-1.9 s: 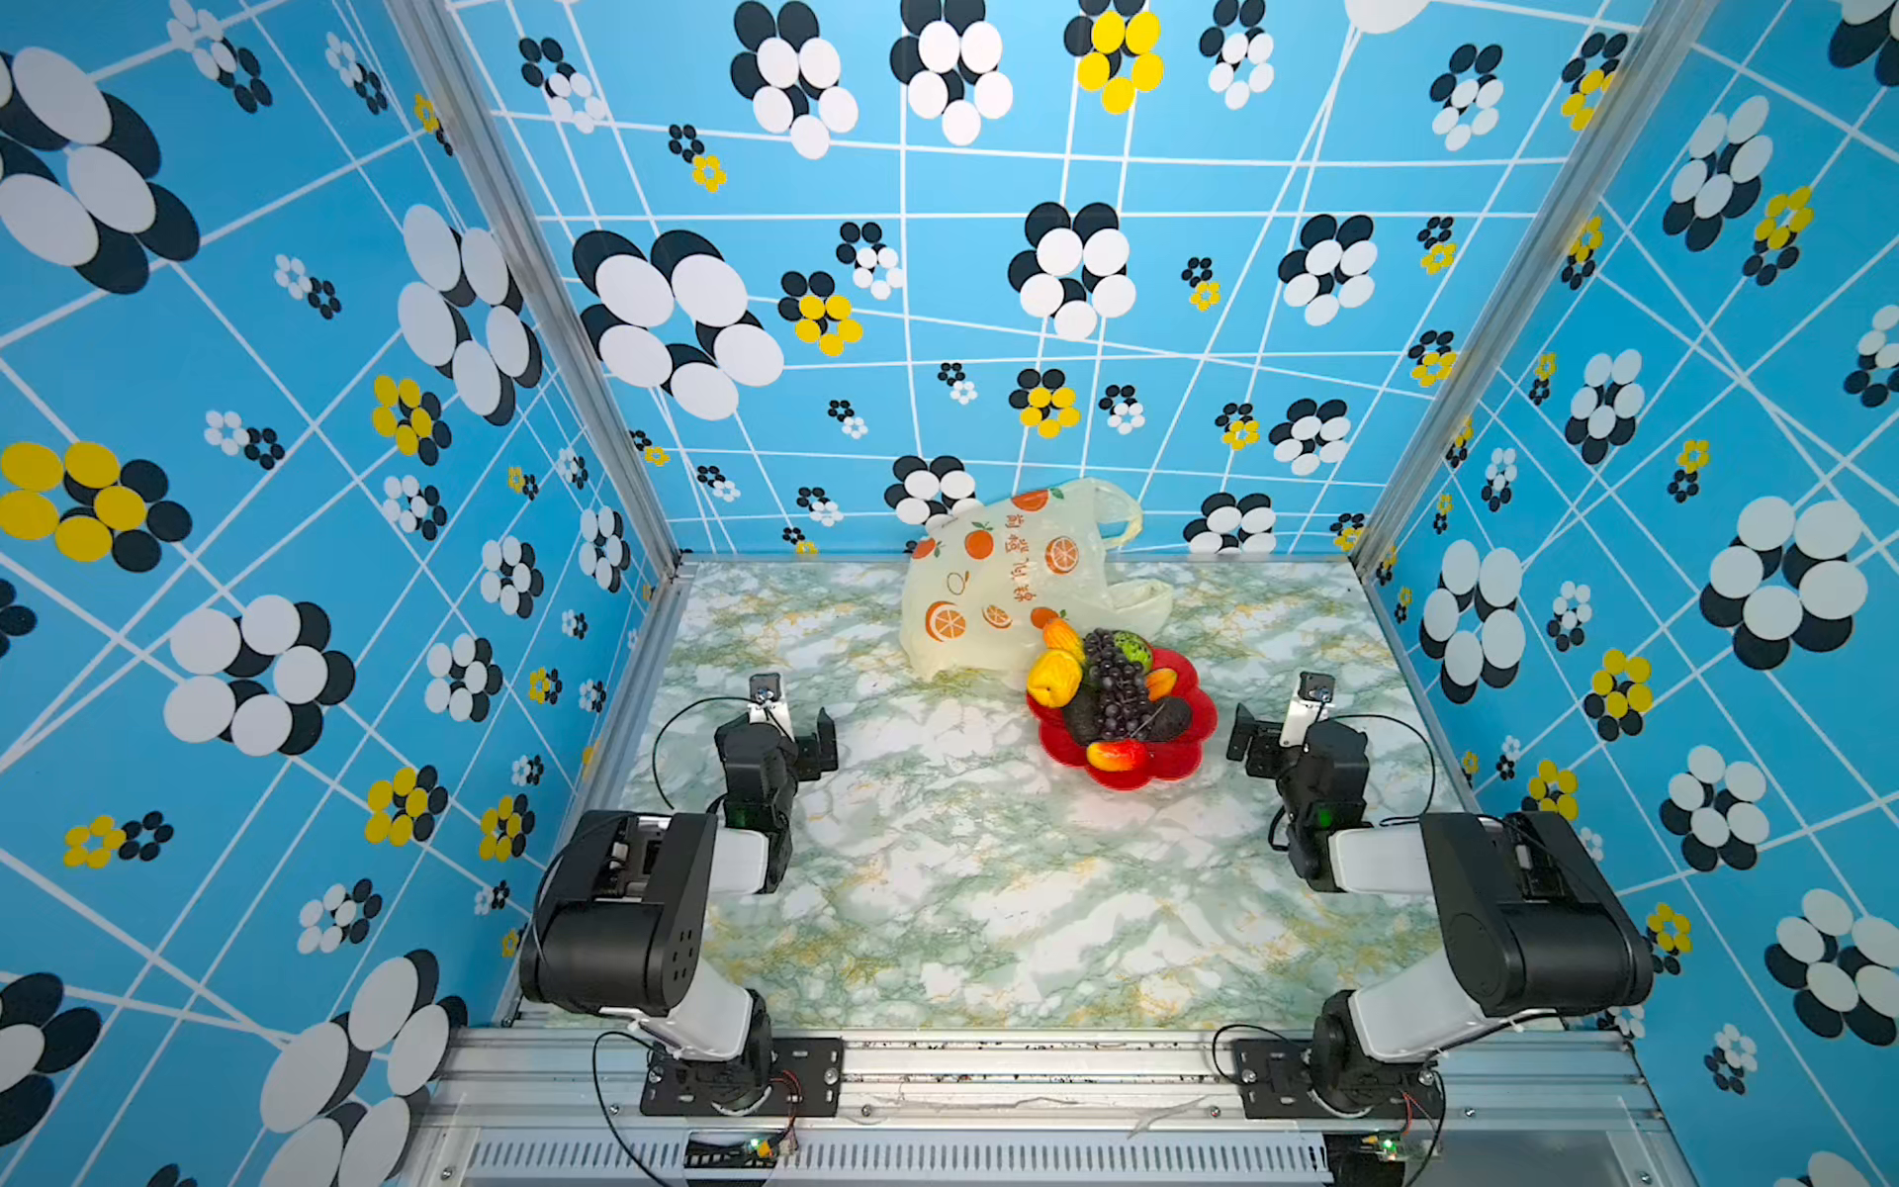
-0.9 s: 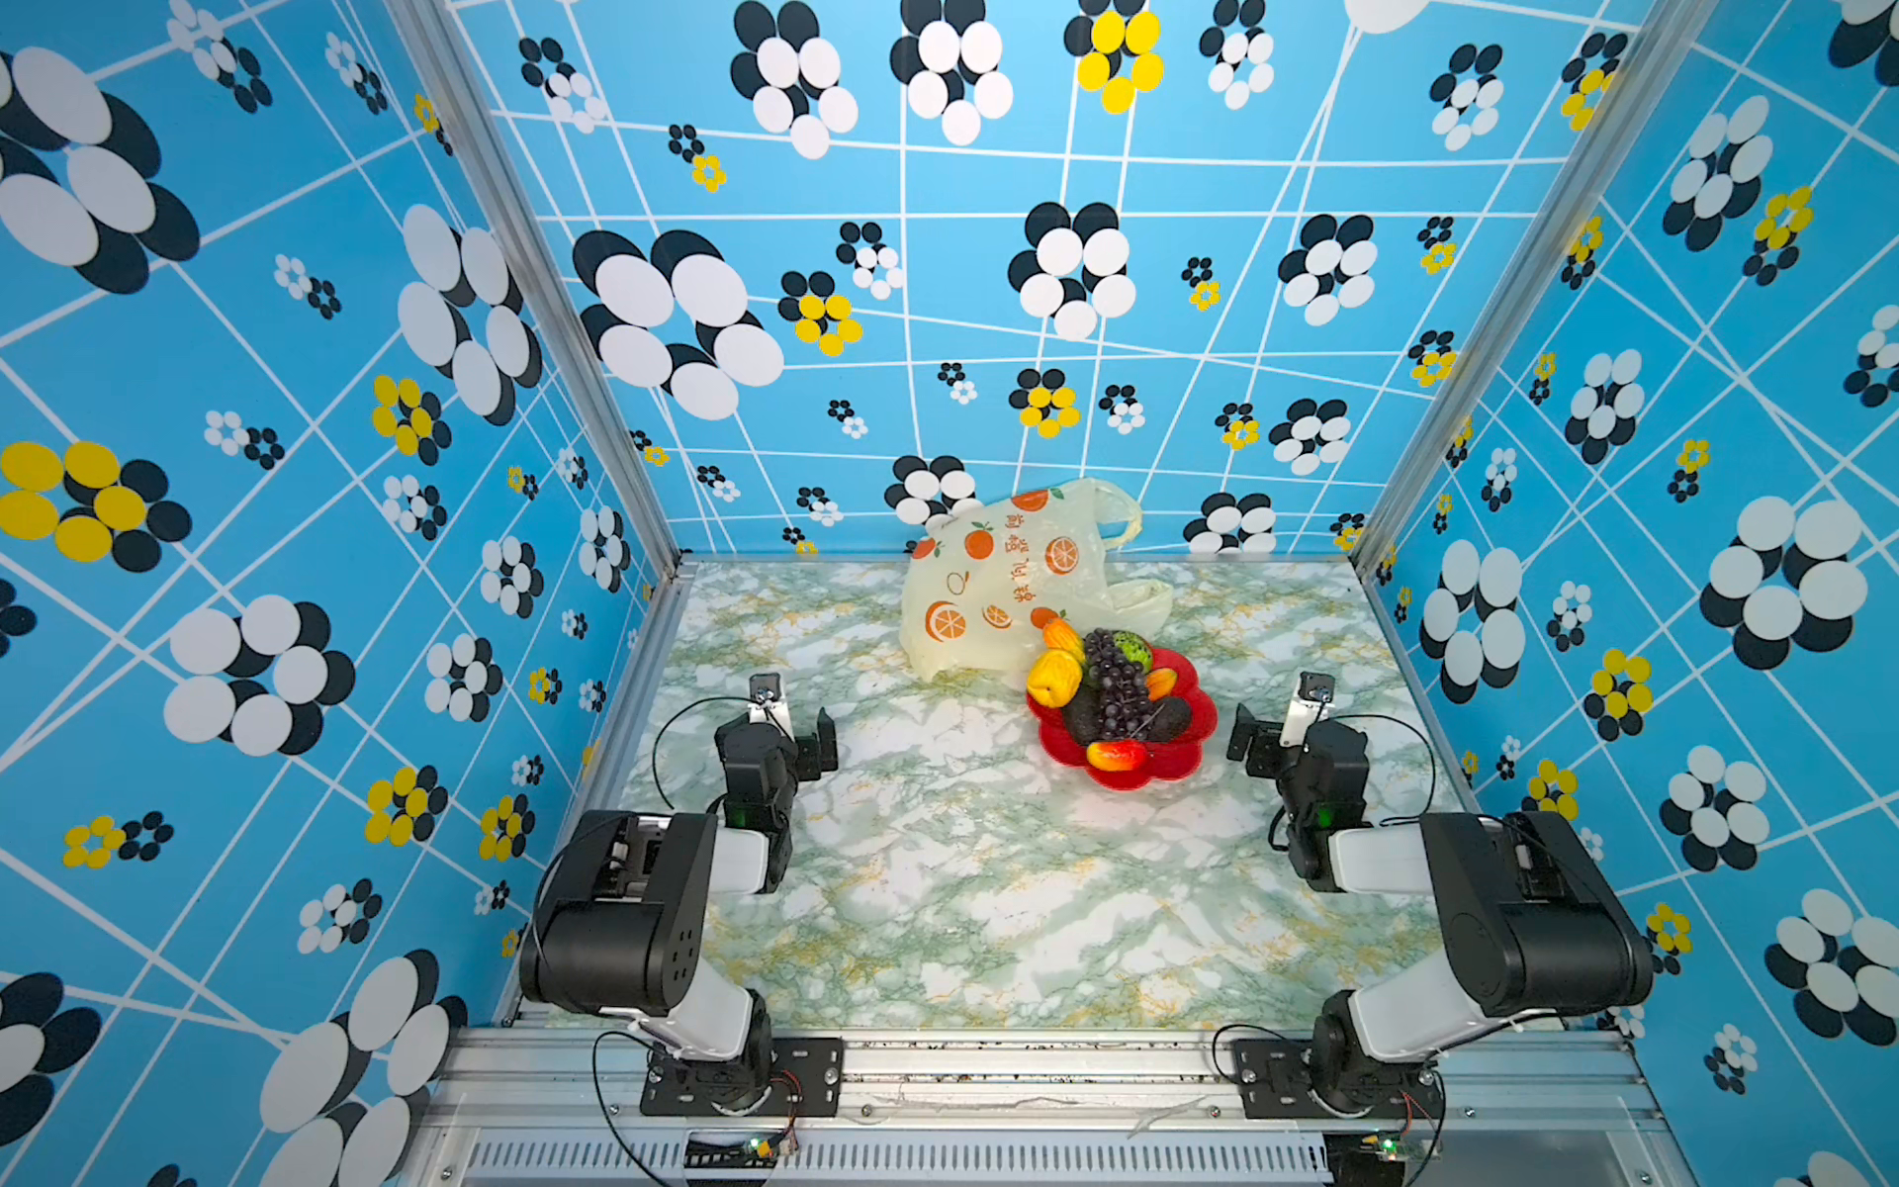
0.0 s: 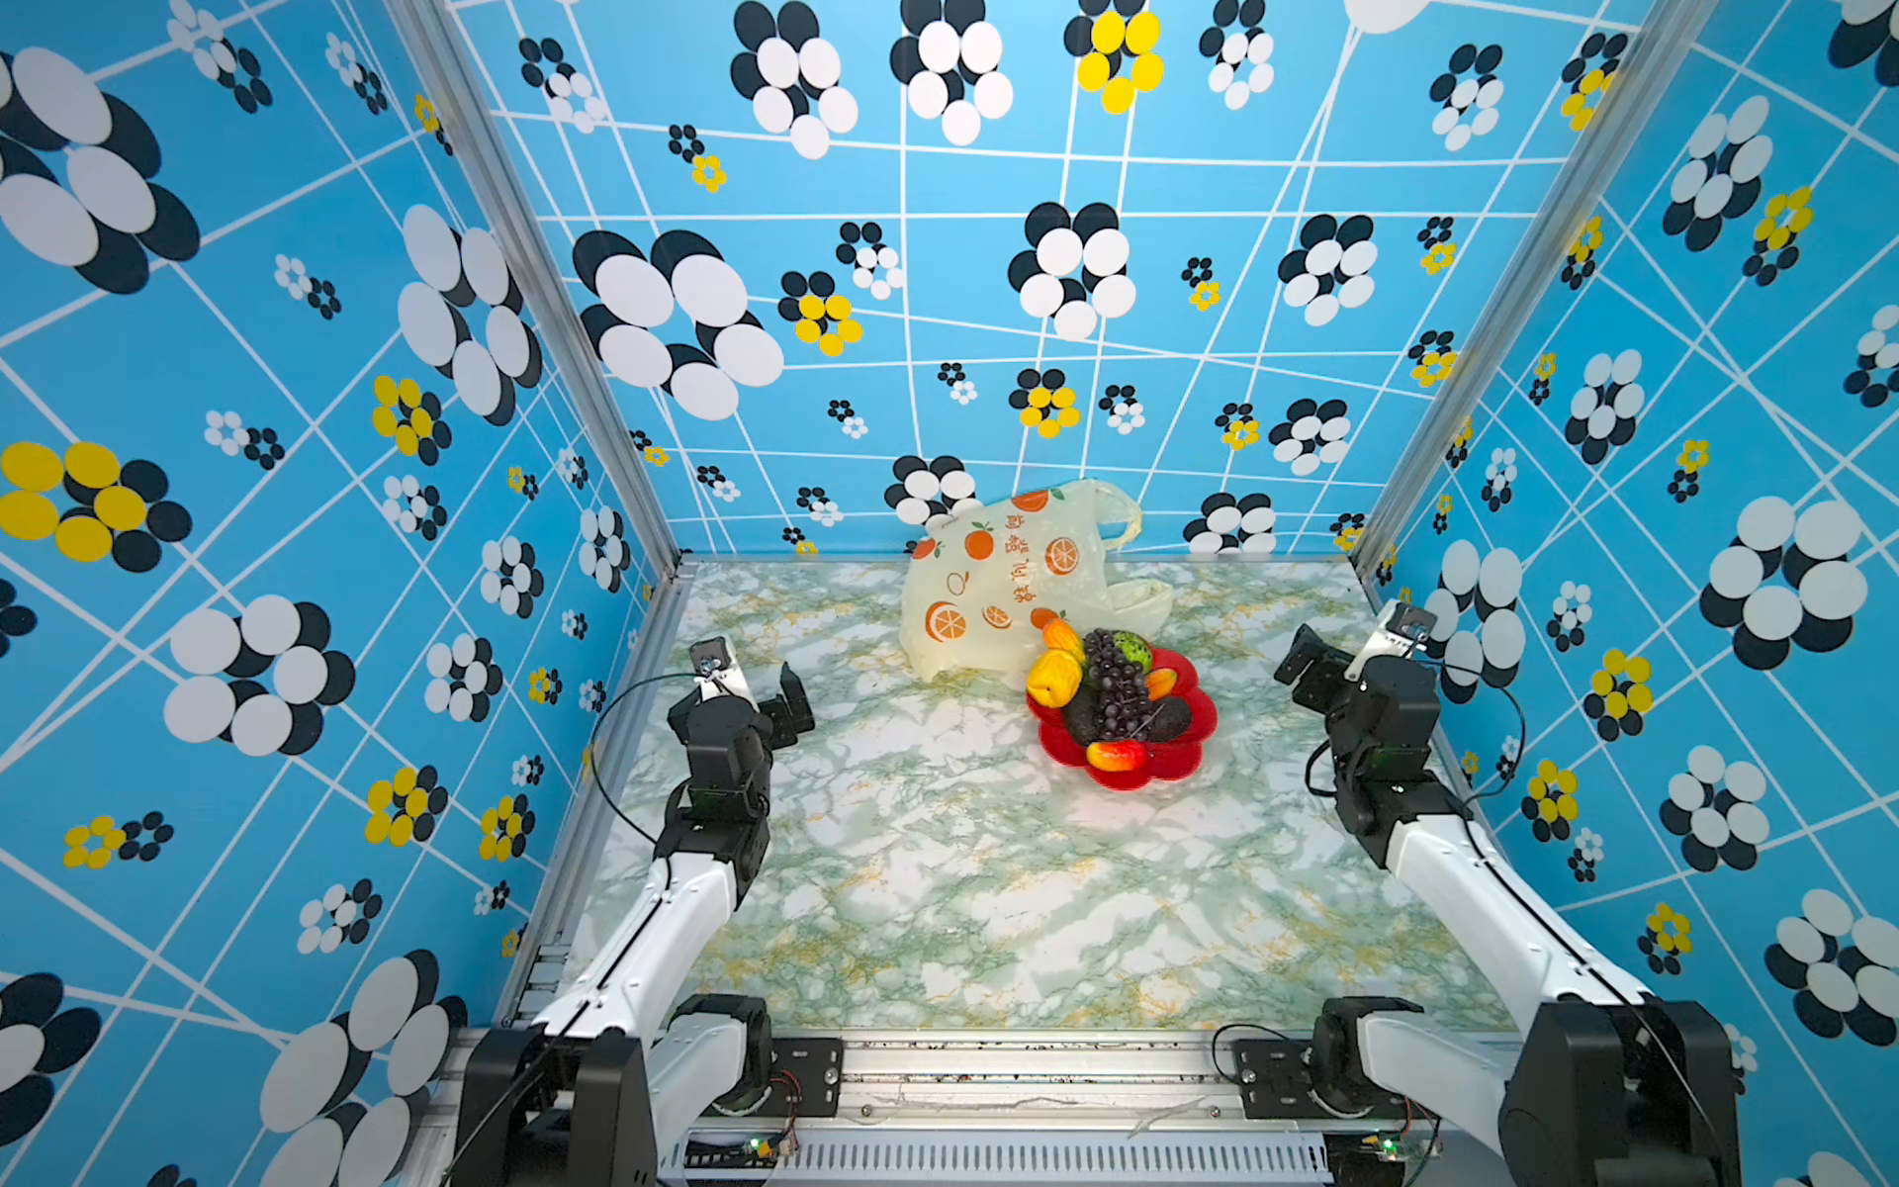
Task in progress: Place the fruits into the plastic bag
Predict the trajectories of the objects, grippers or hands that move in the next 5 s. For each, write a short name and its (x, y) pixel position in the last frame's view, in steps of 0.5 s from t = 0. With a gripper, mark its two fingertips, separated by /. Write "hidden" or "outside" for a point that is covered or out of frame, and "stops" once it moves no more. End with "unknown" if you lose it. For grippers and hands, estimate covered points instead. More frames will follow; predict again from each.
robot's left gripper: (707, 686)/(786, 667) (748, 683)/(818, 655) (865, 693)/(924, 670) (939, 703)/(988, 674) (978, 693)/(1026, 664) (987, 675)/(1034, 646) (981, 670)/(1022, 637) (988, 677)/(1027, 642) (980, 674)/(1021, 638) (961, 680)/(1005, 645) (921, 687)/(969, 652)
robot's right gripper: (1303, 630)/(1380, 661) (1261, 623)/(1326, 655) (1215, 659)/(1272, 694) (1201, 661)/(1254, 699) (1185, 667)/(1231, 706) (1176, 657)/(1216, 694) (1167, 653)/(1193, 681) (1170, 670)/(1188, 690) (1179, 690)/(1196, 707) (1185, 715)/(1198, 727) (1192, 732)/(1195, 735)

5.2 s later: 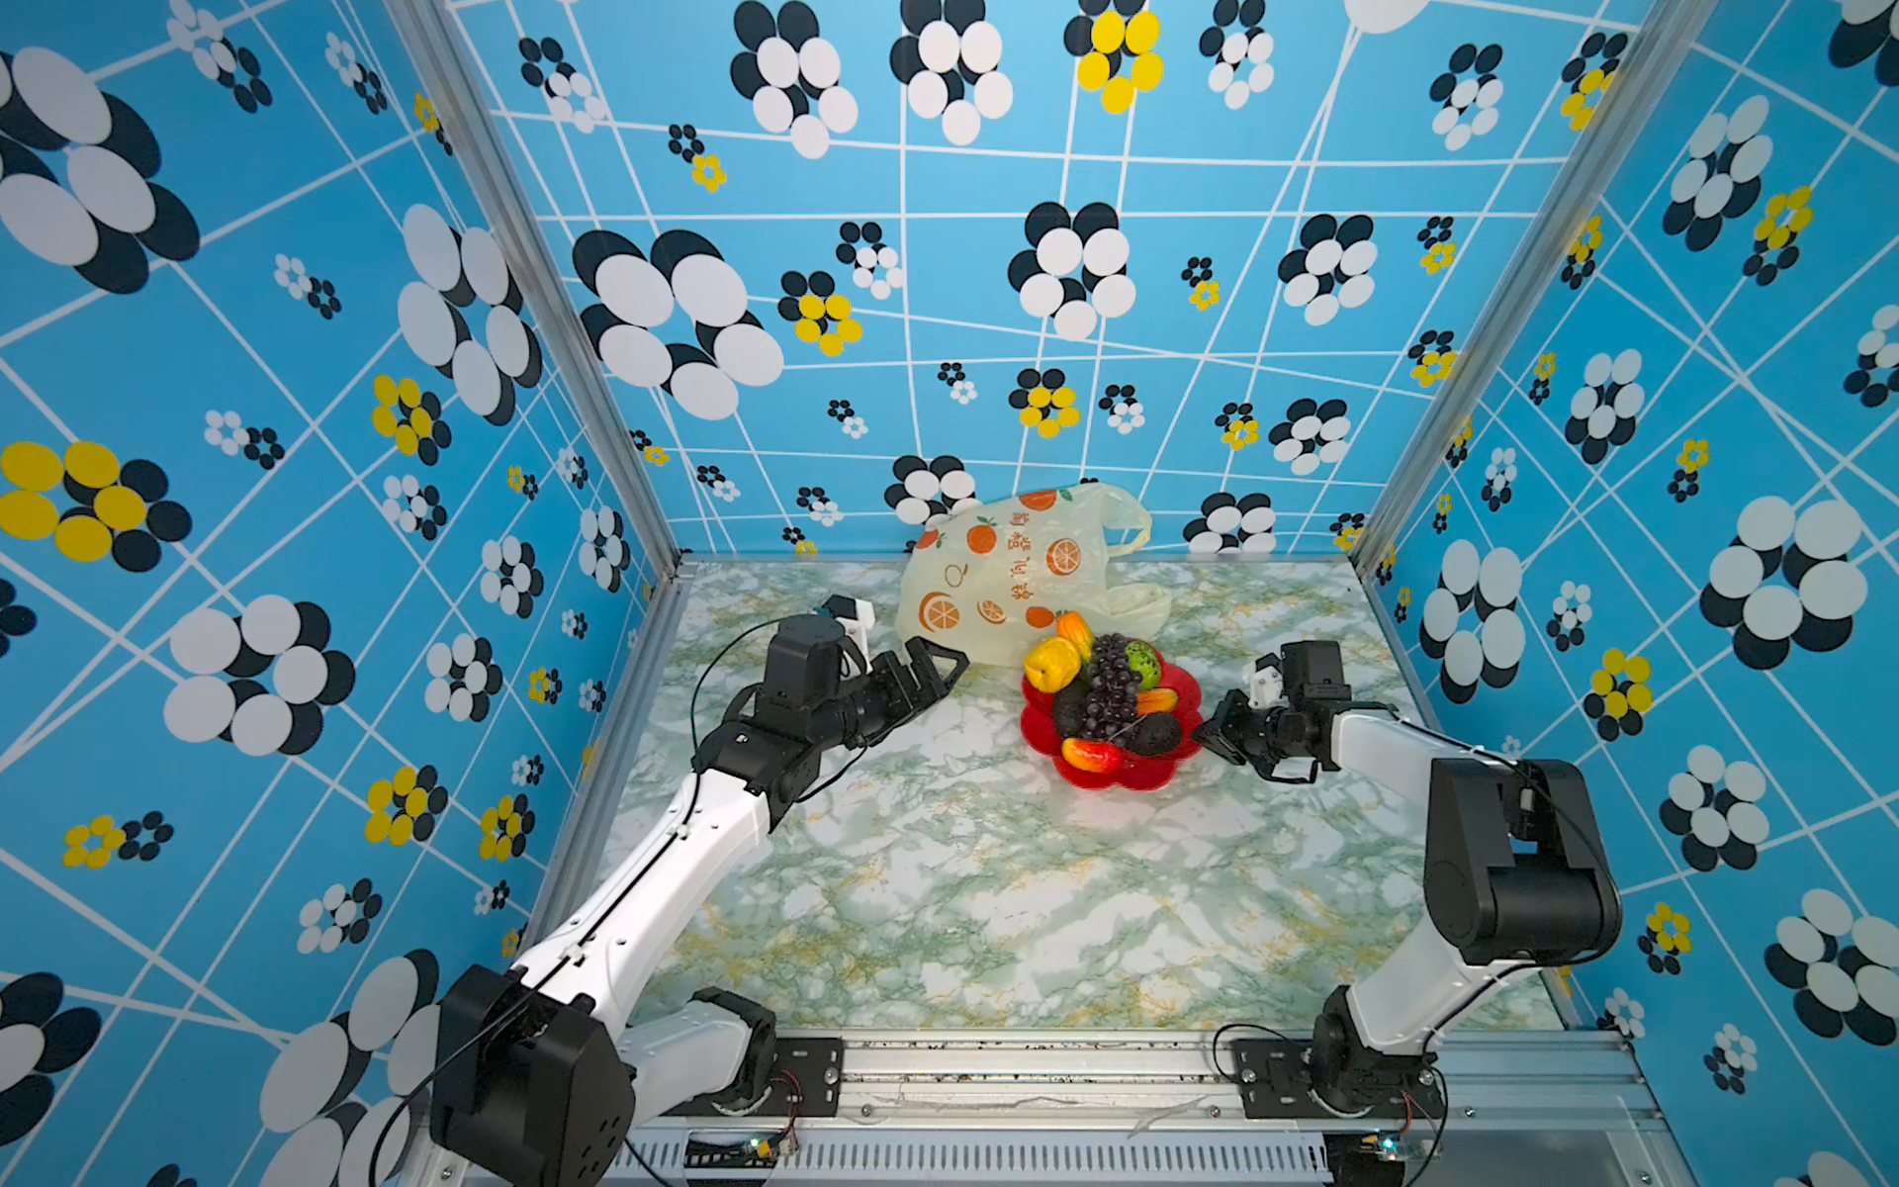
red flower-shaped plate: (1113, 724) (1111, 730) (1101, 746) (1079, 775) (1047, 819) (1046, 841) (1047, 861) stops
yellow lemon: (1053, 665) (1053, 665) (1044, 680) (1016, 714) (976, 762) (972, 786) (970, 807) stops
orange-green mango: (1074, 635) (1079, 638) (1070, 652) (1042, 682) (1000, 724) (994, 746) (991, 766) stops
dark grape bunch: (1107, 688) (1110, 693) (1100, 710) (1075, 740) (1041, 781) (1039, 802) (1039, 822) stops
bumpy green fruit: (1139, 662) (1144, 671) (1136, 688) (1109, 714) (1071, 749) (1067, 767) (1065, 783) stops
red-orange peach: (1089, 754) (1086, 759) (1076, 775) (1057, 810) (1028, 860) (1031, 885) (1036, 908) stops
robot's left gripper: (916, 695)/(965, 659) (911, 702)/(960, 666) (911, 702)/(960, 666) (912, 706)/(960, 670) (911, 715)/(959, 679) (909, 727)/(956, 689) (907, 727)/(954, 689) (888, 723)/(933, 684) (849, 735)/(894, 696) stops
robot's right gripper: (1192, 734)/(1194, 736) (1189, 746)/(1190, 748) (1189, 766)/(1190, 767) (1156, 792)/(1157, 793) (1135, 826)/(1137, 827) (1138, 853)/(1139, 854) (1131, 844)/(1159, 856) (1157, 702)/(1193, 729) (1147, 607)/(1183, 639) (1159, 604)/(1201, 643) (1152, 615)/(1191, 654)

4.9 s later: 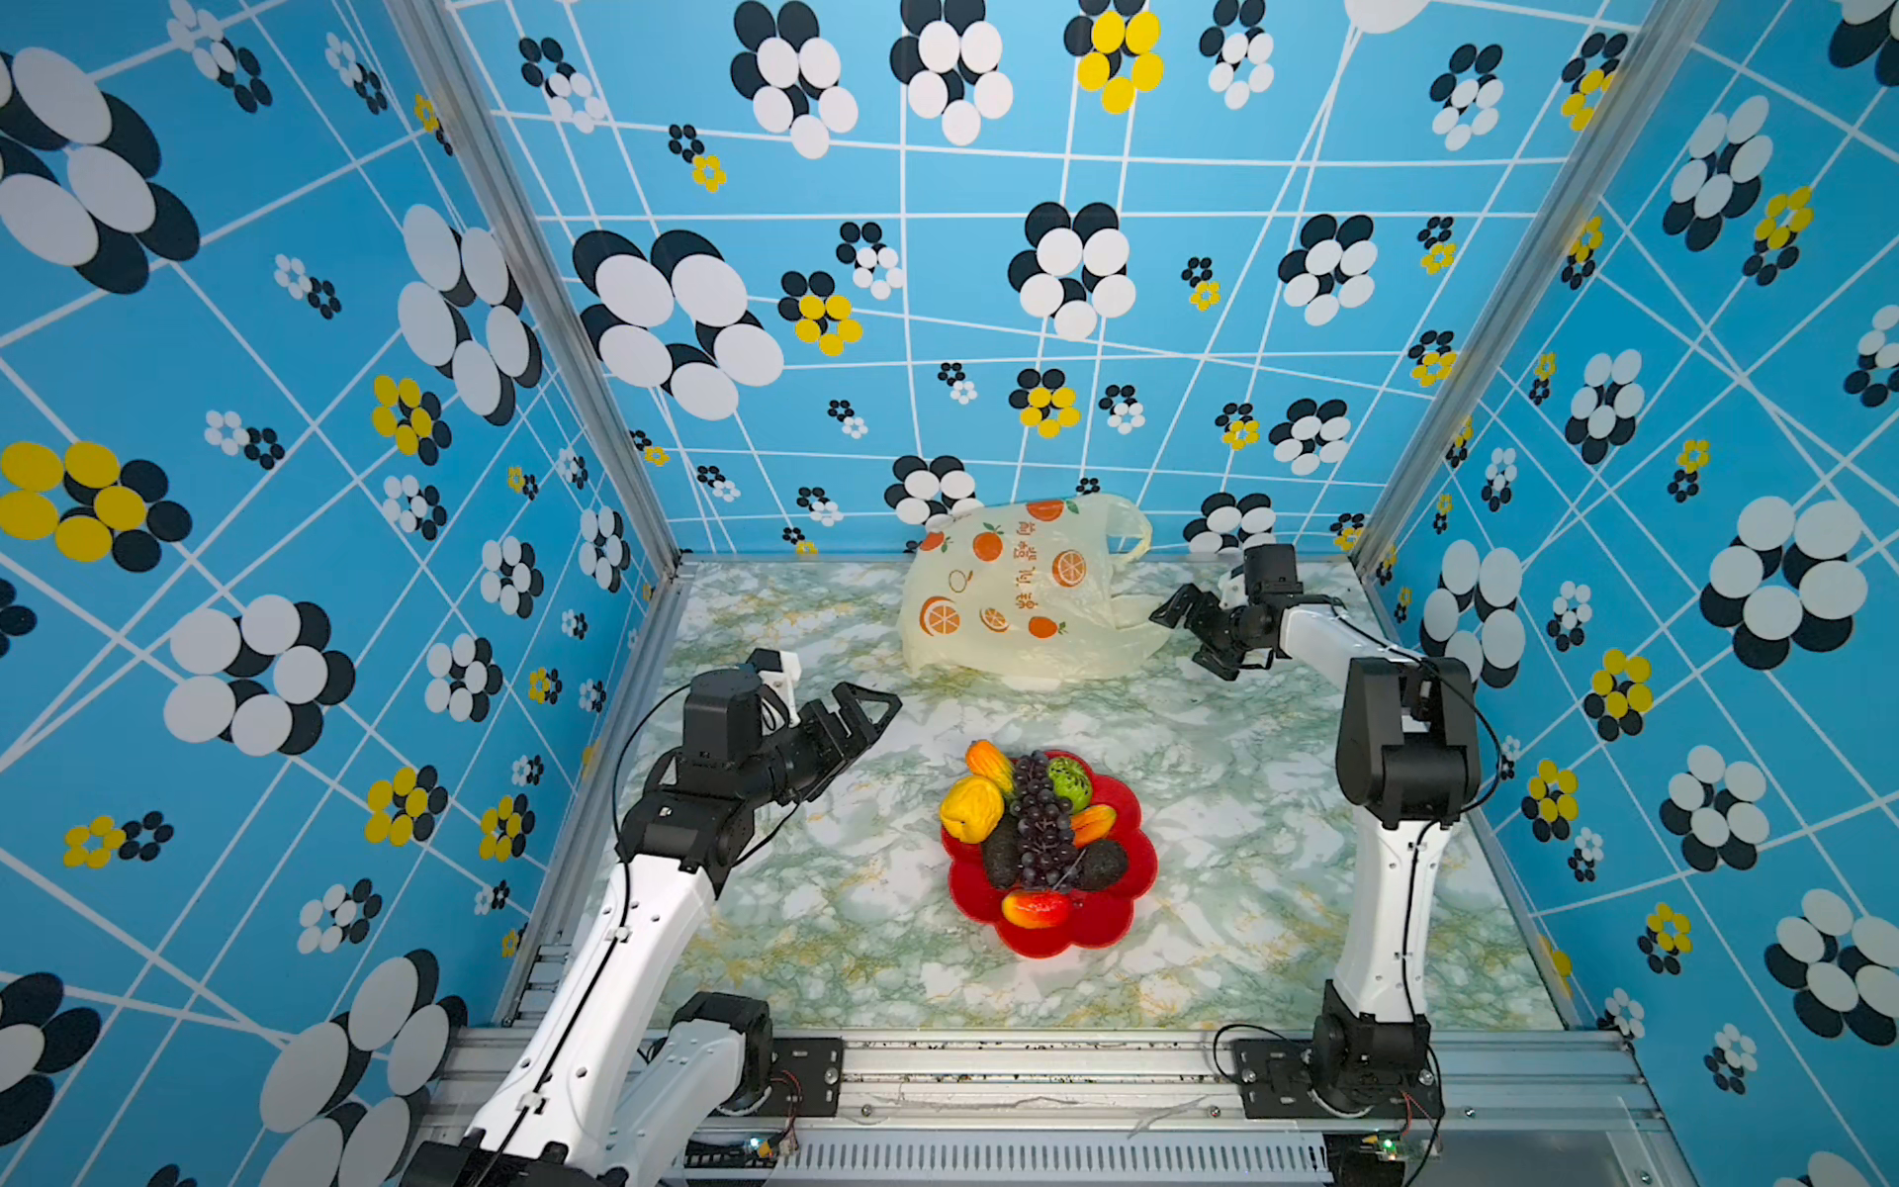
plastic bag with orange print: (1027, 591) (1027, 591) (1027, 591) (1033, 589) (1054, 575) (1104, 503) (1068, 544) (1024, 614) (1015, 654) (1006, 693) (1004, 714)
robot's left gripper: (855, 744)/(897, 701) (835, 745)/(876, 700) (825, 749)/(866, 703) (827, 758)/(868, 711) (829, 754)/(871, 712) (837, 710)/(875, 677) (856, 685)/(895, 657) (844, 657)/(884, 627) (837, 640)/(884, 615) (849, 719)/(910, 694) (855, 805)/(920, 789)
robot's right gripper: (1153, 616)/(1193, 655) (1146, 602)/(1183, 641) (1135, 597)/(1158, 626) (1145, 625)/(1146, 626) (1163, 539)/(1165, 539) (1160, 448)/(1162, 448) (1038, 505)/(1040, 503) (1005, 635)/(1006, 632) (1070, 599)/(1072, 598) (1084, 627)/(1086, 625) (1088, 643)/(1090, 641)

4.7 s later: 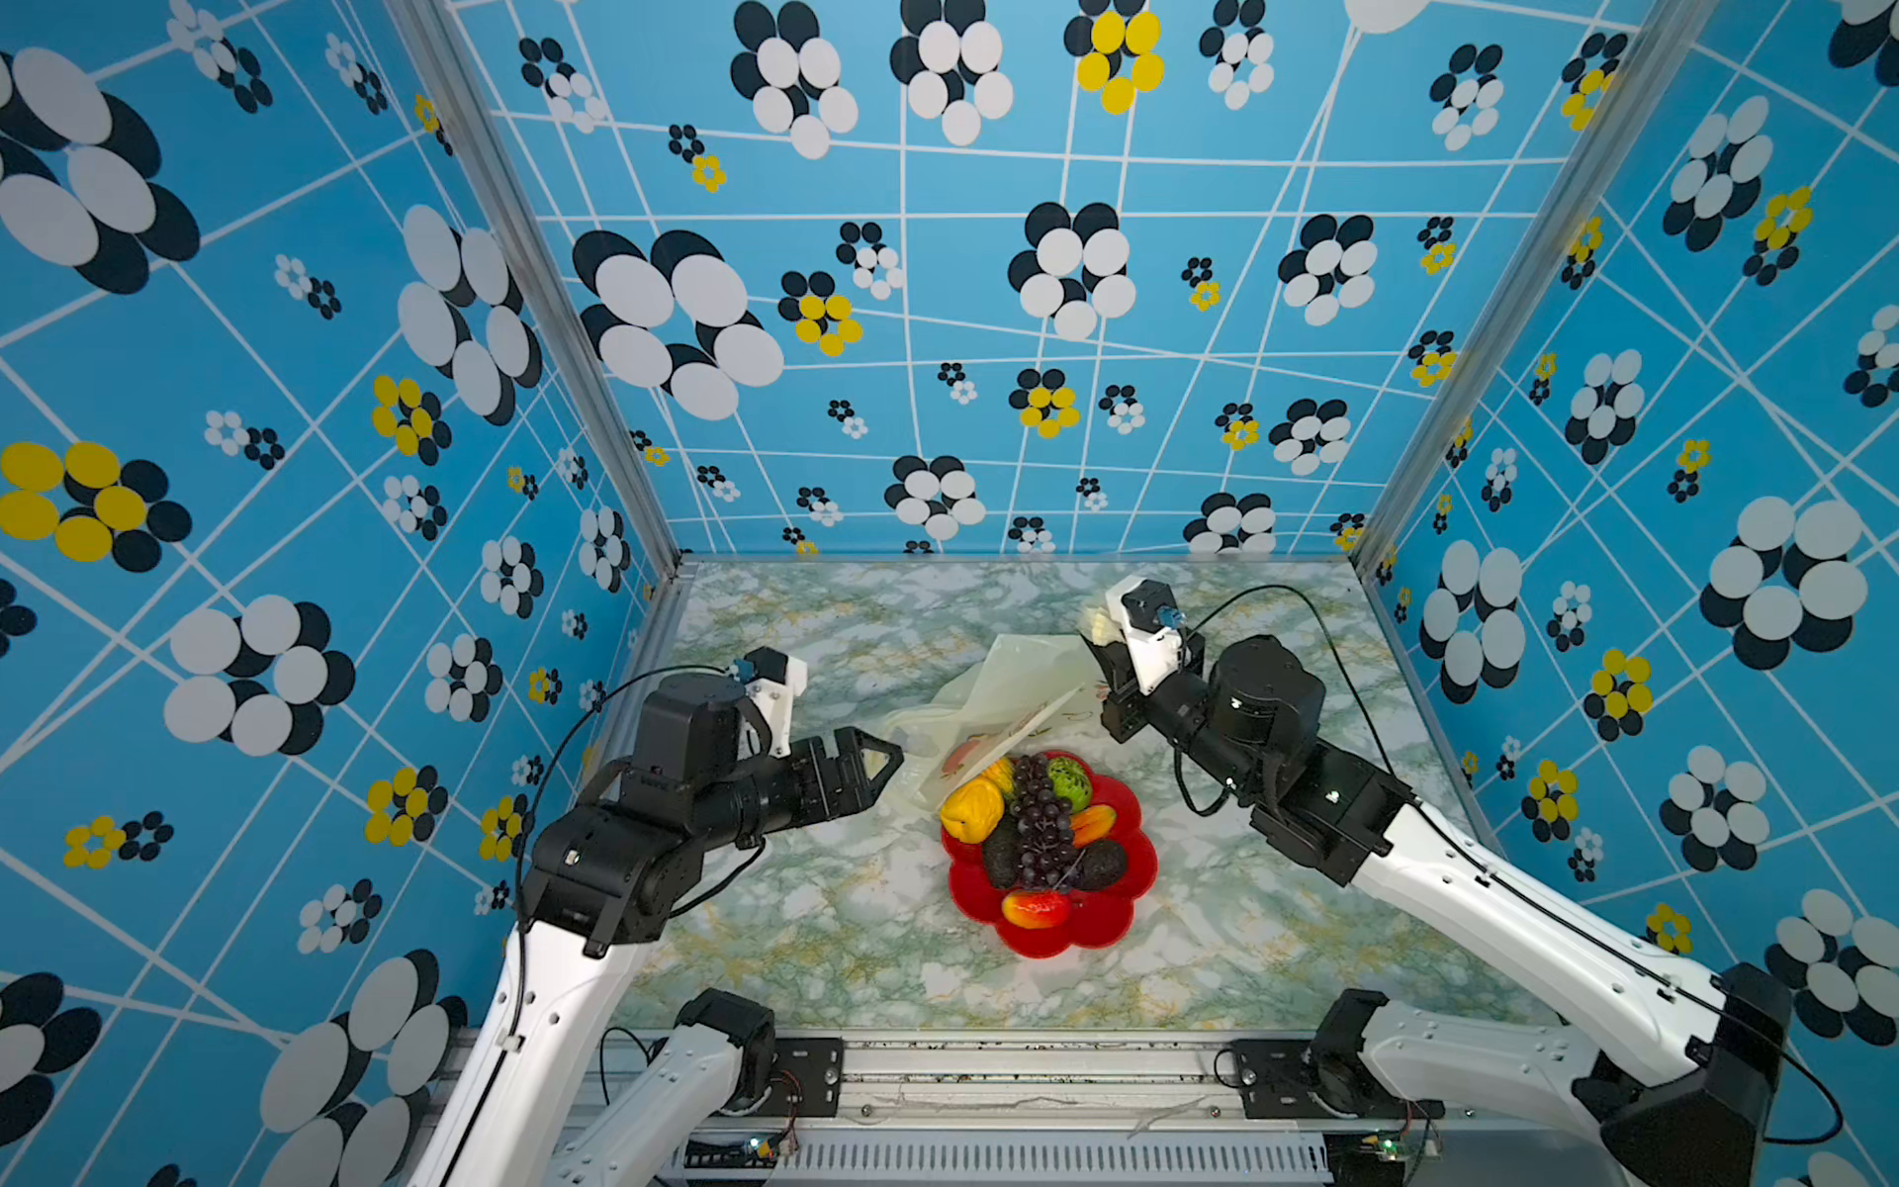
plastic bag with orange print: (1003, 709) (1005, 717) (1002, 584) (997, 415) (955, 614) (875, 510) (870, 616) (872, 677) stops
robot's left gripper: (837, 773)/(902, 755) (876, 791)/(928, 777) (900, 600)/(902, 600) (884, 581)/(886, 581) (865, 623)/(867, 622) (762, 521)/(764, 521) (805, 782)/(807, 781) (817, 757)/(818, 757) (826, 750)/(828, 749) stops
robot's right gripper: (1082, 631)/(1084, 629) (1094, 647)/(1096, 646) (1078, 521)/(1081, 520) (1116, 486)/(1118, 485) (1041, 558)/(1043, 558) (974, 457)/(975, 456) (955, 645)/(956, 645) (1002, 640)/(1049, 632) (1051, 695)/(1107, 669) (968, 813)/(1016, 770) (961, 812)/(1005, 777)

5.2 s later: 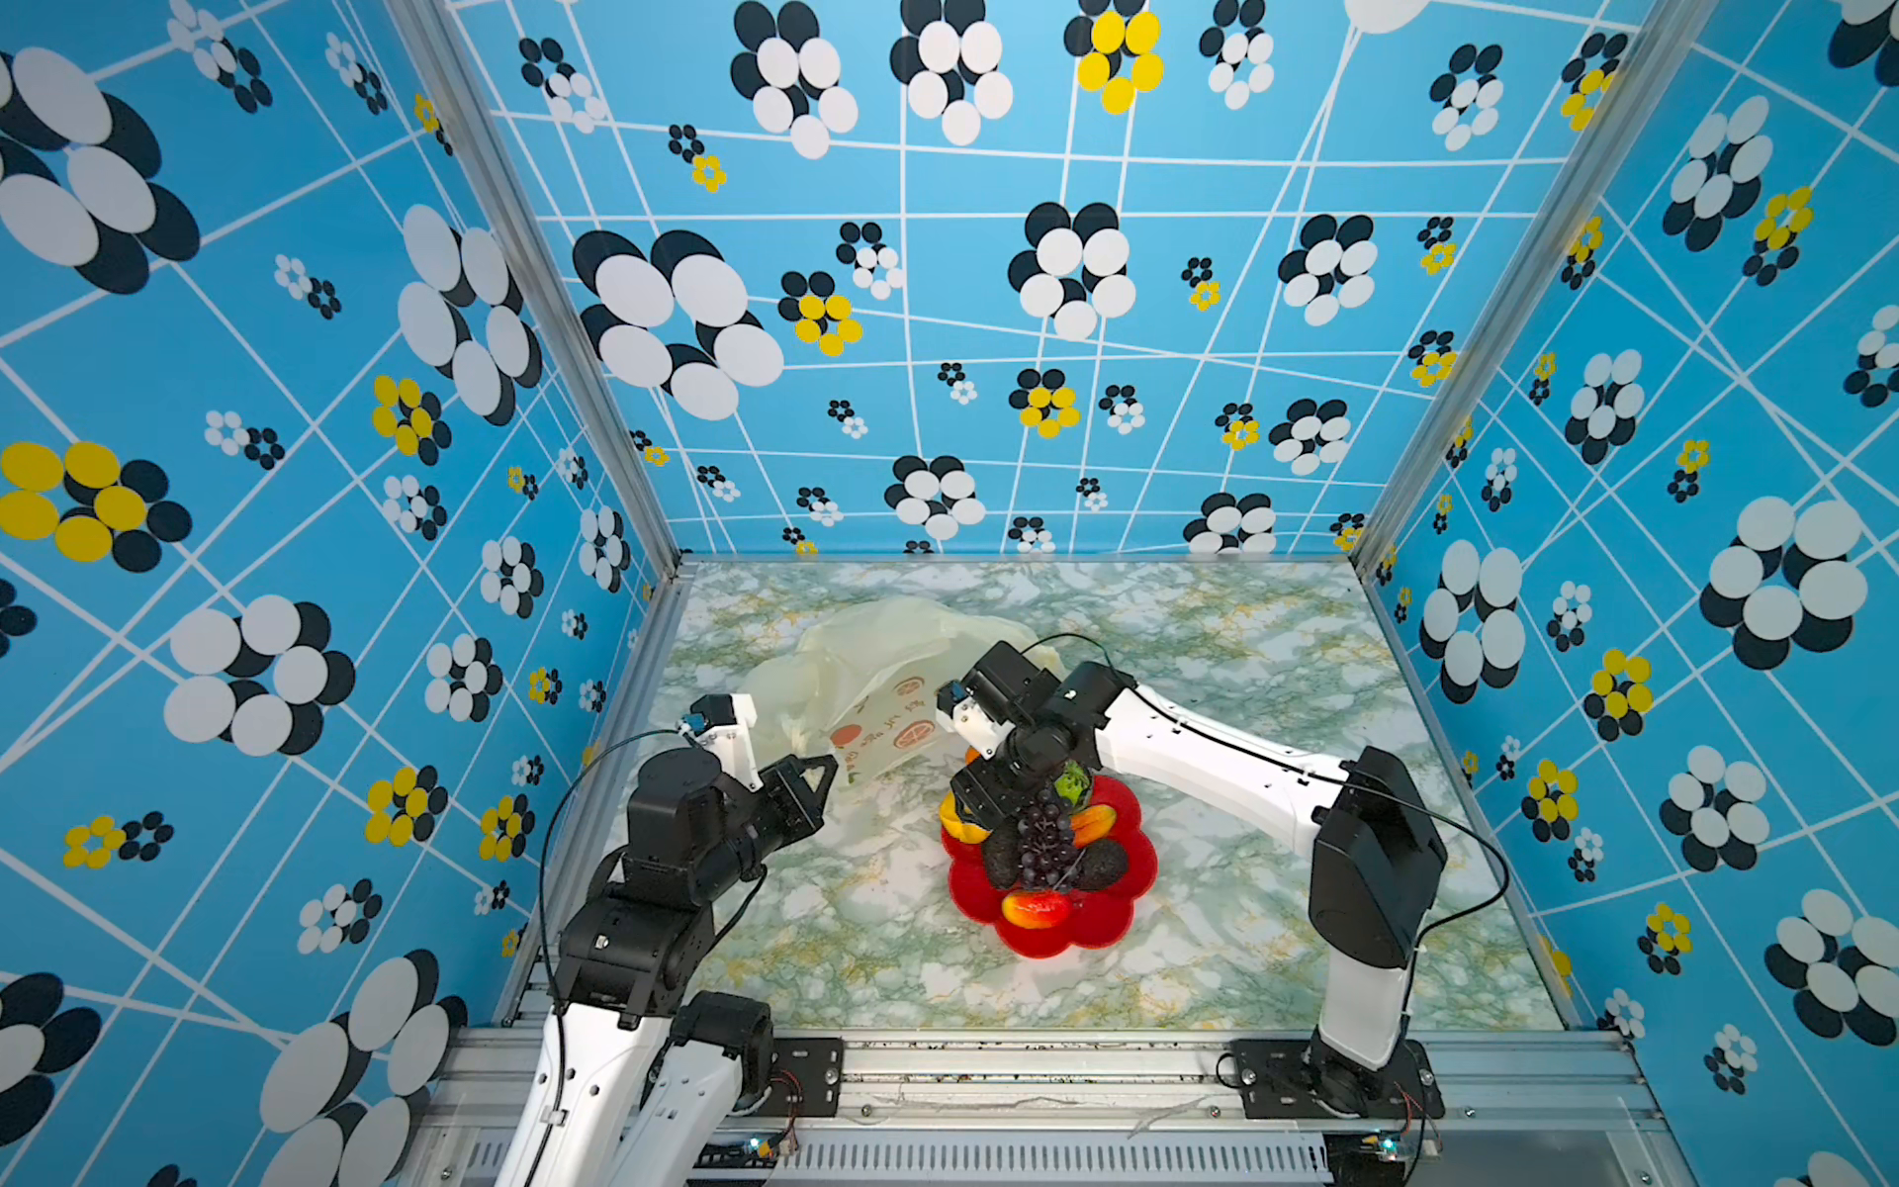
yellow lemon: (970, 813) (967, 819) (968, 819) (972, 804) (948, 756) (897, 732) (876, 726) (864, 729) (858, 730) stops
robot's left gripper: (833, 762)/(835, 762) (834, 764)/(835, 763) (834, 766)/(835, 765) (834, 766)/(836, 765) (847, 770)/(848, 769) (866, 772)/(867, 771) (887, 764)/(888, 764) (881, 757)/(883, 757) stops
robot's right gripper: (961, 815)/(1002, 782) (956, 826)/(997, 792) (954, 830)/(990, 800) (968, 823)/(993, 803) (967, 755)/(993, 743) (898, 740)/(923, 733) (848, 710)/(897, 707) (903, 698)/(951, 684) (1032, 774)/(1092, 737) (990, 778)/(1049, 733) (964, 781)/(1018, 735)

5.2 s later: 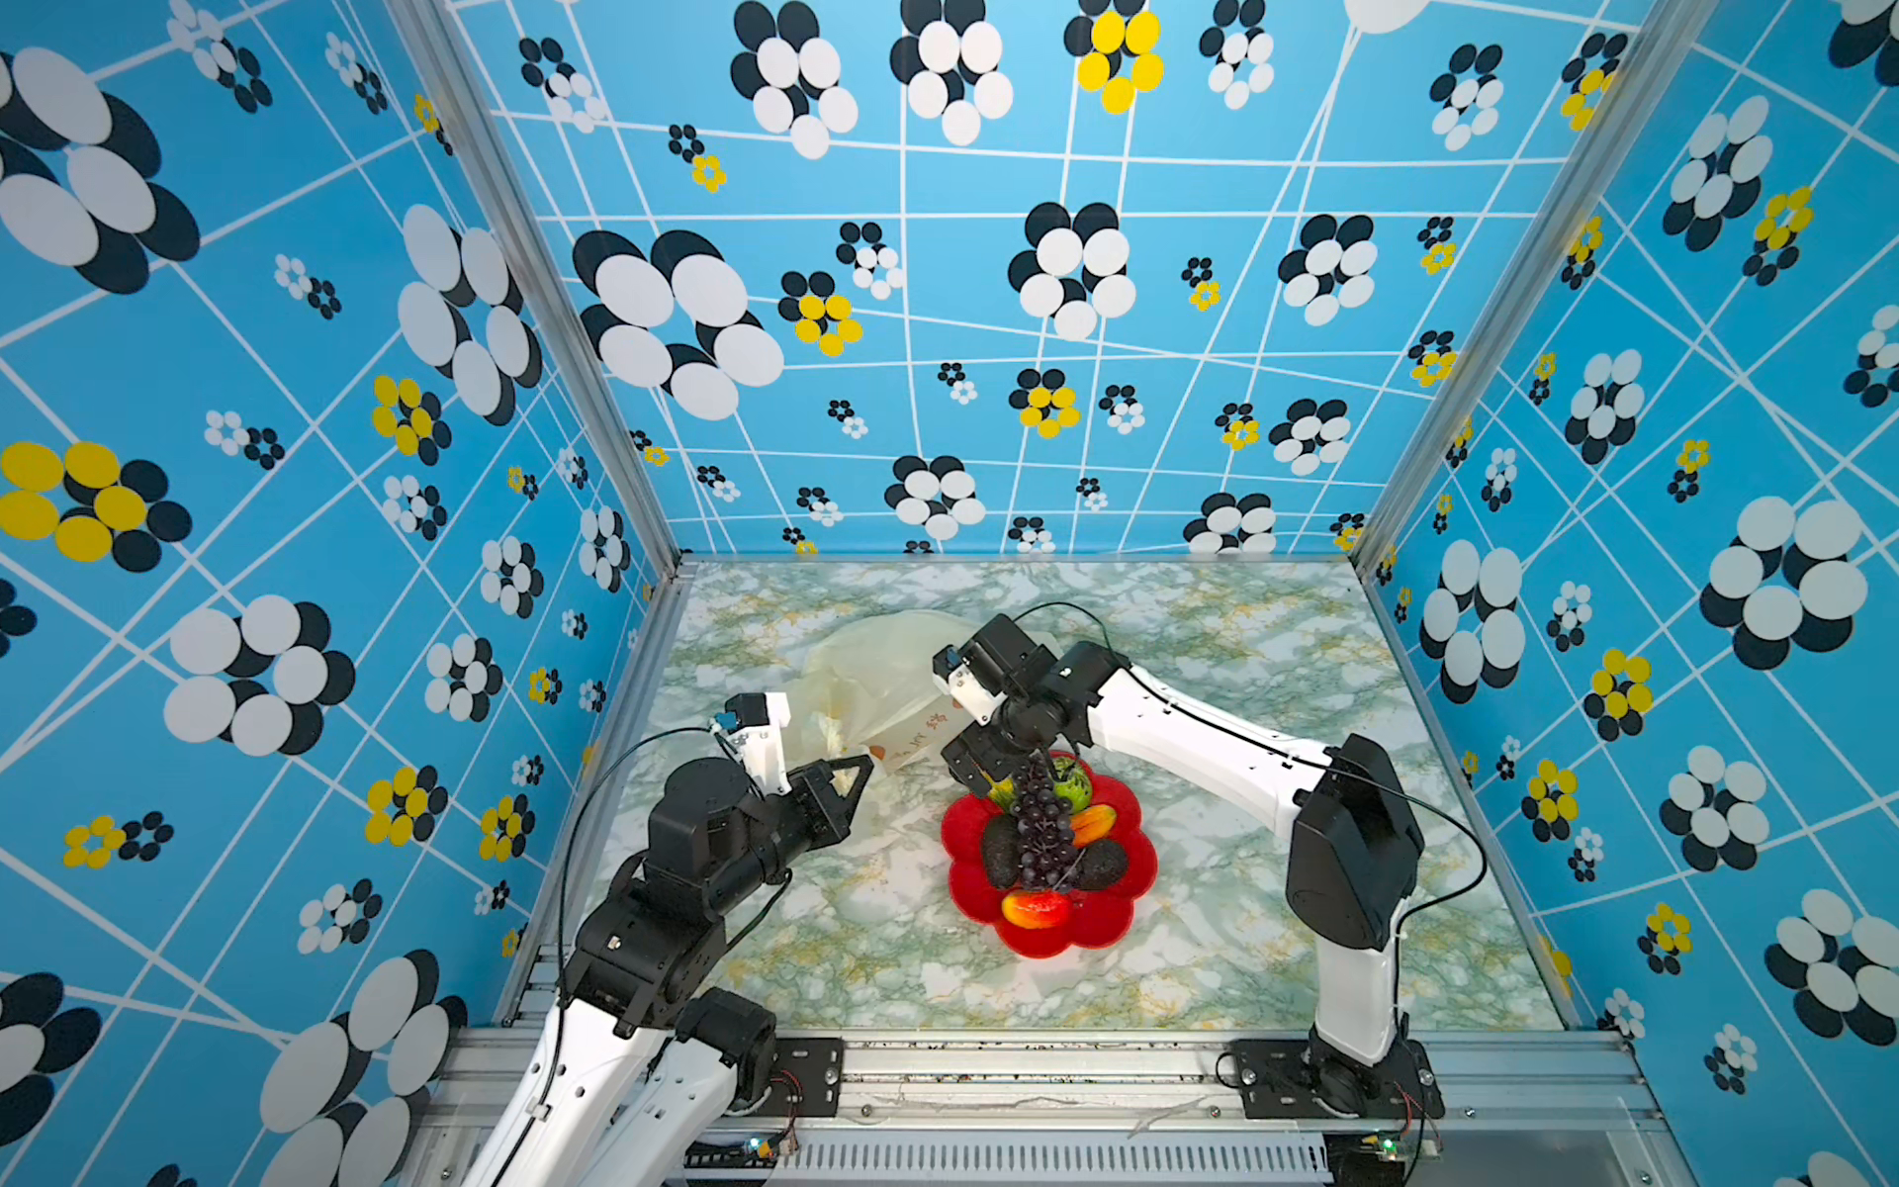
plastic bag with orange print: (902, 688) (902, 688) (902, 688) (899, 688) (899, 688) (905, 691) (905, 691) (906, 691) (911, 679) (898, 644) (906, 674)
orange-green mango: (991, 775) (991, 775) (990, 775) (986, 780) (979, 775) (985, 736) (972, 705) (953, 716) (893, 694) (863, 649) (878, 707)
robot's right gripper: (955, 774)/(1007, 726) (957, 775)/(997, 736) (967, 770)/(987, 750) (959, 753)/(976, 739) (957, 743)/(974, 732) (981, 707)/(998, 697) (964, 682)/(982, 670) (945, 700)/(962, 689) (882, 683)/(897, 672) (859, 641)/(875, 629) (866, 702)/(878, 689)

